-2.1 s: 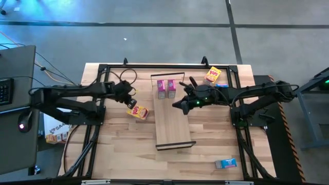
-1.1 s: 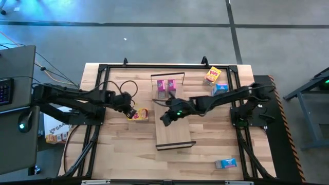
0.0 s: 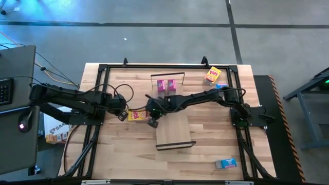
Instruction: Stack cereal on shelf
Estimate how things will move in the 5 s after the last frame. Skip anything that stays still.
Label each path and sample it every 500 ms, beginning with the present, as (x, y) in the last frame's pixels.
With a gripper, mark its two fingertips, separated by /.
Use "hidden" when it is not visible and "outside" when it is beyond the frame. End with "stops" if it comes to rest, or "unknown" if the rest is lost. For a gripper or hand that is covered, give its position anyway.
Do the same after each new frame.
yellow cereal box: (138, 115) (138, 115) (138, 115) (140, 114) (141, 111) (145, 111) stops
robot's left gripper: (121, 111)/(121, 111) (120, 114)/(120, 114) (125, 117)/(125, 117) (131, 117)/(131, 117) (137, 110)/(137, 110) (144, 112)/(144, 112) (142, 110)/(142, 110) (138, 109)/(138, 109) (134, 105)/(134, 106) (137, 105)/(138, 111) (136, 100)/(144, 105)
robot's right gripper: (150, 115)/(150, 115) (150, 116)/(150, 116) (150, 117)/(150, 117) (151, 117)/(151, 117) (151, 116)/(151, 116) (151, 117)/(151, 117) (153, 117)/(153, 117) (160, 115)/(160, 115) (177, 111)/(177, 111) (183, 105)/(183, 105) (185, 106)/(185, 106)

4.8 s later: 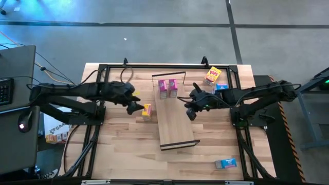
yellow cereal box: (147, 113) (147, 113) (147, 113) (147, 113) (147, 113) (156, 107) (159, 108) (162, 109) (165, 110) (168, 113) (167, 112)
robot's left gripper: (140, 101)/(144, 108) (139, 102)/(148, 105) (142, 106)/(152, 109) (142, 109)/(151, 113) (143, 111)/(149, 113) (150, 103)/(154, 104) (156, 104)/(161, 105) (156, 105)/(162, 107) (159, 105)/(166, 107) (160, 101)/(166, 103) (148, 87)/(149, 88)
robot's right gripper: (184, 106)/(184, 106) (185, 105)/(185, 105) (185, 106)/(185, 106) (186, 106)/(186, 106) (185, 105)/(185, 105) (185, 103)/(185, 103) (184, 102)/(184, 102) (184, 101)/(184, 101) (184, 101)/(184, 101) (183, 101)/(183, 101) (180, 115)/(180, 115)

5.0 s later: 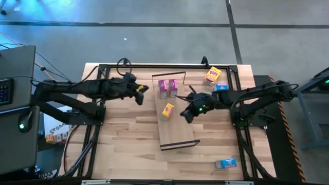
yellow cereal box: (167, 112) (167, 112) (166, 112) (165, 111) (165, 108) (165, 107) stops
robot's left gripper: (148, 87)/(149, 88) (141, 85)/(141, 85) (139, 82)/(139, 82) (138, 79)/(138, 79) stops
robot's right gripper: (180, 115)/(180, 115) (166, 122)/(166, 122) (164, 121)/(164, 121) (163, 120)/(163, 120) (164, 117)/(164, 117) (164, 117)/(164, 117) (167, 113)/(167, 113) (173, 115)/(173, 115) (202, 95)/(202, 95) (209, 82)/(213, 82) (217, 92)/(223, 84)

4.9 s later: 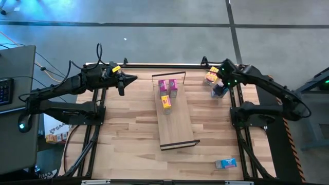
blue cereal box: (220, 91) (220, 91) (219, 91) (216, 93) (206, 100) (195, 115) (189, 127) (187, 131) stops
robot's right gripper: (215, 90)/(222, 84) (219, 93)/(222, 83) (221, 93)/(222, 85) (220, 95)/(221, 92) (210, 97)/(211, 96) (197, 120)/(199, 120) (187, 128)/(190, 128) (187, 130)/(190, 130) (186, 130)/(191, 129) (184, 132)/(190, 131) (183, 133)/(191, 131)

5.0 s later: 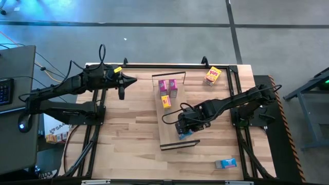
blue cereal box: (226, 163) (226, 163) (226, 163) (226, 163) (226, 163) (223, 164) (216, 167) (213, 168) stops
robot's right gripper: (183, 133)/(191, 131) (181, 133)/(189, 131) (188, 128)/(196, 123) (222, 147)/(224, 145) (241, 157)/(241, 157) (237, 162)/(237, 162) (227, 165)/(227, 165) (221, 159)/(221, 159) (214, 175)/(215, 175) (205, 176)/(206, 176) (216, 173)/(215, 168)

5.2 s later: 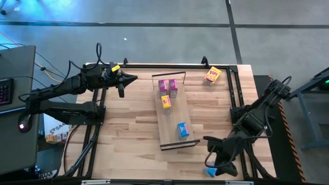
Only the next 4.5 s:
blue cereal box: (213, 169) (213, 169) (213, 169) (213, 169) (213, 169) (212, 169) hidden (205, 123) (186, 97) (174, 86)
robot's left gripper: (137, 77)/(137, 77) (137, 77)/(137, 77) (137, 77)/(137, 77) (137, 78)/(137, 78) (137, 79)/(137, 79) (137, 79)/(137, 79) (137, 79)/(137, 79) (137, 74)/(138, 75) (146, 74)/(145, 83) (154, 77)/(152, 89)
robot's right gripper: (217, 175)/(215, 168) (220, 178)/(212, 165) (224, 173)/(214, 162) (220, 177)/(211, 166) (219, 177)/(210, 167) (217, 176)/(210, 168) (222, 174)/(219, 168) (213, 137)/(213, 132) (190, 100)/(191, 94) (173, 86)/(174, 81)

